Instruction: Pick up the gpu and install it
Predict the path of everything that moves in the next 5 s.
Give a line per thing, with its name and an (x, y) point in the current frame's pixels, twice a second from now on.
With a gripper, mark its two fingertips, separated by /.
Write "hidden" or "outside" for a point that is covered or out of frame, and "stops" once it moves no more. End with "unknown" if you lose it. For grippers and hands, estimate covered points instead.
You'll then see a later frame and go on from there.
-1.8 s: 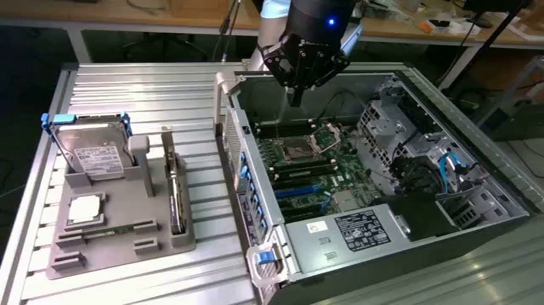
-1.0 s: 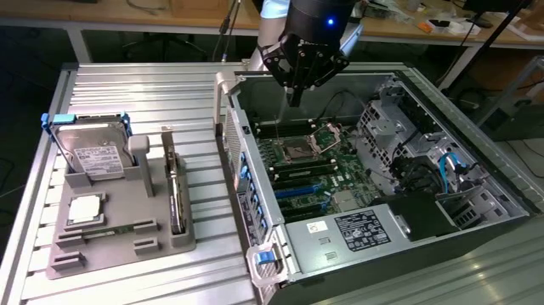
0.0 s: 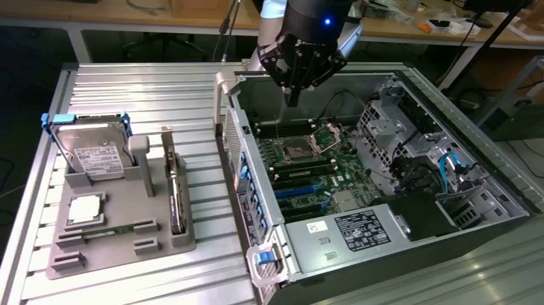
gripper: (290, 102)/(289, 102) (287, 102)/(287, 102) (285, 102)/(285, 102) (284, 103)/(283, 103) (281, 103)/(281, 103) (278, 103)/(278, 103) (275, 103)/(275, 103) (273, 103)/(272, 103) (269, 103)/(269, 103) (266, 104)/(266, 104) (263, 104)/(263, 104)

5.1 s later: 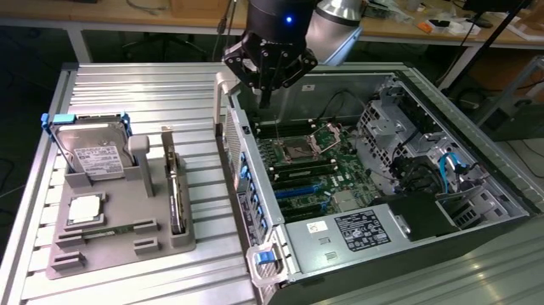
gripper: (262, 104)/(262, 104) (258, 104)/(258, 104) (254, 104)/(254, 104) (250, 105)/(249, 105) (245, 105)/(245, 105) (241, 105)/(241, 105) (236, 105)/(236, 105) (232, 106)/(232, 106) (227, 106)/(227, 106) (221, 106)/(221, 106) (216, 107)/(216, 107)

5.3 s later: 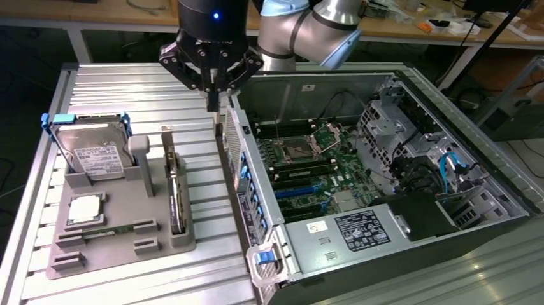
gripper: (212, 107)/(212, 107) (207, 107)/(206, 107) (201, 108)/(201, 108) (196, 108)/(195, 108) (190, 108)/(190, 108) (185, 109)/(185, 109) (178, 109)/(178, 109) (172, 109)/(171, 109) (166, 110)/(166, 110) stops

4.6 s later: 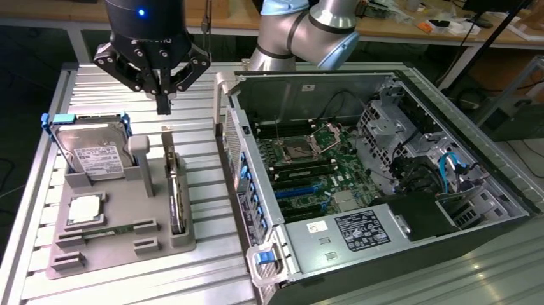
gripper: (164, 110)/(163, 110) (163, 110)/(163, 110) (162, 110)/(162, 110) (160, 110)/(160, 110) (157, 110)/(156, 110) (155, 111)/(154, 111) (152, 111)/(152, 111) (150, 111)/(150, 111) (148, 111)/(148, 111) (146, 111)/(145, 111) (143, 111)/(142, 111)

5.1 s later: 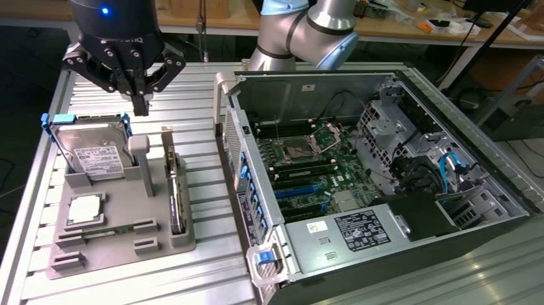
gripper: (142, 111)/(141, 111) (138, 112)/(138, 112) (135, 112)/(134, 112) (131, 112)/(130, 112) (127, 112)/(126, 112) (123, 113)/(122, 113) (119, 113)/(118, 113) (114, 113)/(114, 113) (112, 113)/(111, 113) stops

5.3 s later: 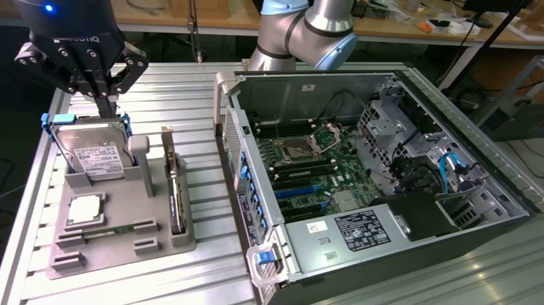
gripper: (108, 114)/(108, 114) (107, 114)/(106, 114) (105, 114)/(104, 114) (103, 114)/(102, 114) (101, 114)/(100, 114) (98, 114)/(98, 114) (96, 114)/(95, 114) (93, 115)/(93, 115) (91, 115)/(90, 115) (89, 115)/(88, 115) (86, 115)/(86, 115)

